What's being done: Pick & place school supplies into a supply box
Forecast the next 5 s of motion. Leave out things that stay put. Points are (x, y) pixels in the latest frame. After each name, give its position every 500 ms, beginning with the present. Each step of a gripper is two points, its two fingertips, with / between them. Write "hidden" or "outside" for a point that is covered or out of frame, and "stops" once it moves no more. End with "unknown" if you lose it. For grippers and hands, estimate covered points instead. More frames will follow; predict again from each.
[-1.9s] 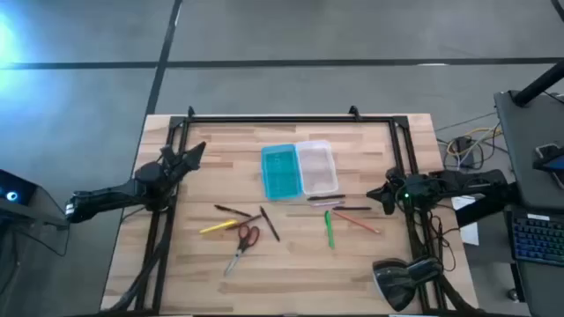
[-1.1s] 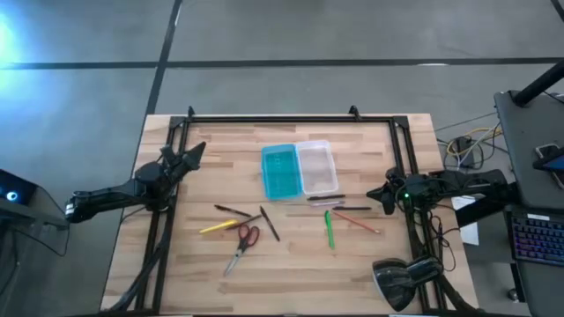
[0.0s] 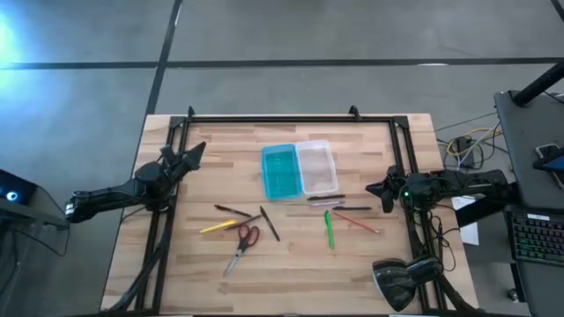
robot's right gripper: (366, 189)/(366, 188) (357, 183)/(357, 183) (368, 149)/(368, 150) (344, 177)/(347, 176) (356, 208)/(360, 199) (352, 212)/(352, 201) (353, 214)/(353, 204) (351, 213)/(352, 203) (349, 213)/(349, 203) (332, 192)/(335, 181) (321, 165)/(329, 157)

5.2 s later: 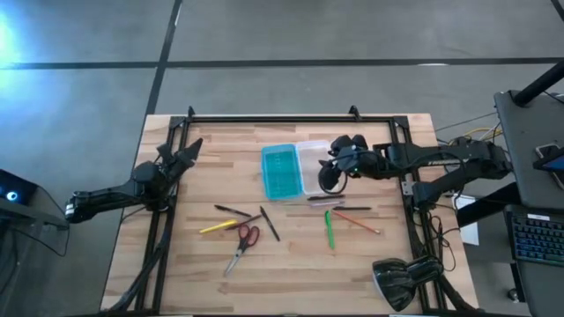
robot's left gripper: (203, 140)/(203, 140) (203, 138)/(203, 138) (226, 157)/(226, 157) (233, 180)/(234, 180) (231, 203)/(236, 206) (239, 221)/(244, 224) (244, 231)/(250, 234) (246, 231)/(253, 235) (247, 232)/(252, 235) (250, 231)/(253, 233) (252, 225)/(255, 227)
robot's right gripper: (321, 161)/(329, 154) (318, 163)/(326, 156) (317, 164)/(325, 157) (318, 169)/(326, 162) (320, 173)/(328, 166) (322, 173)/(330, 165) (323, 177)/(330, 170) (328, 181)/(335, 174) stops

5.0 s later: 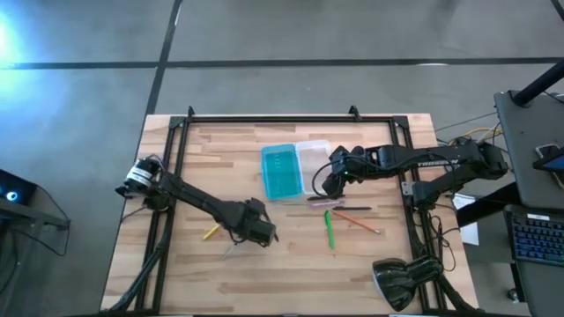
red-handled scissors: (243, 237) (263, 214) (293, 173) (312, 155) (317, 162) (313, 168) stops
robot's left gripper: (252, 225)/(255, 227) (271, 194)/(274, 196) (294, 154)/(297, 154) (319, 142)/(322, 142) (319, 149)/(322, 149) (313, 157)/(317, 158) (309, 149)/(313, 151) (264, 159)/(268, 163) (235, 190)/(236, 196) (237, 206)/(237, 211) (239, 208)/(239, 213)
robot's right gripper: (328, 178)/(335, 170) (330, 163)/(338, 156) (345, 143)/(354, 142) (354, 128)/(364, 129) (356, 126)/(366, 129) (357, 127)/(367, 129) (357, 126)/(367, 127) (349, 134)/(360, 133) (340, 137)/(350, 135) stops

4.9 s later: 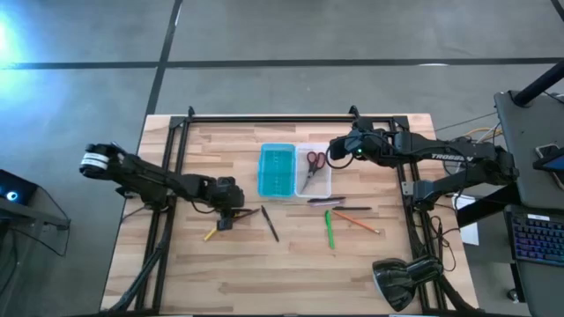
black pen: (233, 210) (234, 209) (233, 195) (266, 173) (287, 167) (301, 172) (308, 175) stops
robot's left gripper: (240, 208)/(240, 214) (240, 208)/(241, 209) (240, 190)/(240, 190) (264, 160)/(264, 160) (305, 156)/(306, 156) (312, 160)/(314, 160) (288, 164)/(290, 169) (258, 158)/(261, 163) (242, 164)/(246, 168) stops
robot's right gripper: (338, 139)/(349, 136) (339, 139)/(349, 136) (339, 138)/(349, 136) (339, 138)/(349, 136) (339, 136)/(349, 136) (340, 136)/(350, 135) (337, 144)/(346, 140) (345, 184)/(350, 176) (353, 211)/(355, 201) (350, 215)/(351, 204) (351, 215)/(353, 205)

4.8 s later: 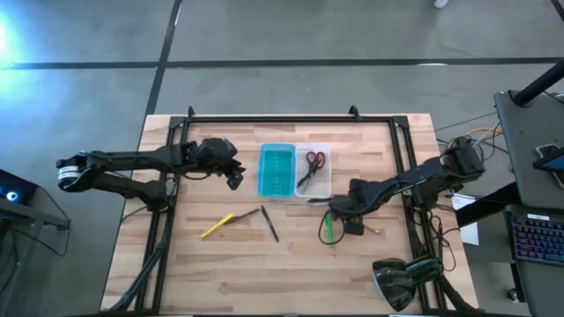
black pen: (352, 209) (352, 209) (352, 209) (350, 209) (341, 203) (317, 178) (311, 180) stops
robot's left gripper: (242, 164)/(245, 168) (241, 164)/(245, 168) (240, 163)/(244, 167) (240, 163)/(244, 167) (241, 162)/(244, 166) (239, 165)/(243, 169) (224, 190)/(226, 195) (210, 223)/(213, 228) (217, 227)/(220, 232) (216, 227)/(217, 229) (220, 222)/(220, 222)
robot's right gripper: (350, 215)/(351, 204) (351, 213)/(352, 203) (352, 210)/(352, 205) (354, 214)/(354, 213) (337, 193)/(337, 193) (315, 176)/(318, 177) (314, 171)/(322, 167) (322, 166)/(330, 160) (324, 166)/(332, 159) (324, 166)/(332, 160) (323, 159)/(332, 152)

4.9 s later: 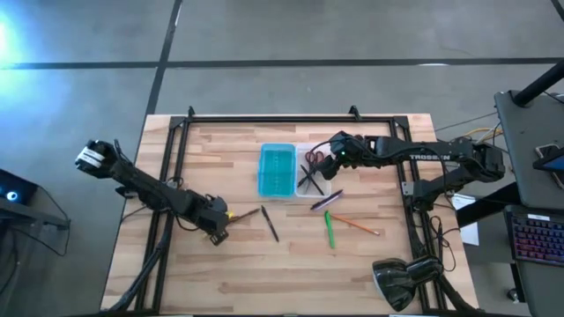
yellow pen: (219, 225) (243, 191) (267, 164) (286, 166) (306, 169) stops
dark brown pen: (241, 217) (241, 217) (241, 217) (241, 217) (241, 217) (241, 217) (241, 217) (242, 217) (242, 217) (243, 216) (250, 184)
robot's left gripper: (219, 227)/(219, 227) (230, 201)/(231, 201) (276, 162)/(276, 162) (307, 165)/(307, 165) (308, 166)/(311, 166) (254, 170)/(256, 175) (238, 206)/(238, 212) (241, 212)/(242, 218) (240, 215)/(240, 220) (241, 217)/(241, 218) (251, 184)/(251, 184)
robot's right gripper: (324, 160)/(333, 154) (323, 154)/(332, 149) (330, 134)/(340, 134) (337, 133)/(347, 134) (338, 133)/(349, 133) (337, 136)/(347, 133) stops

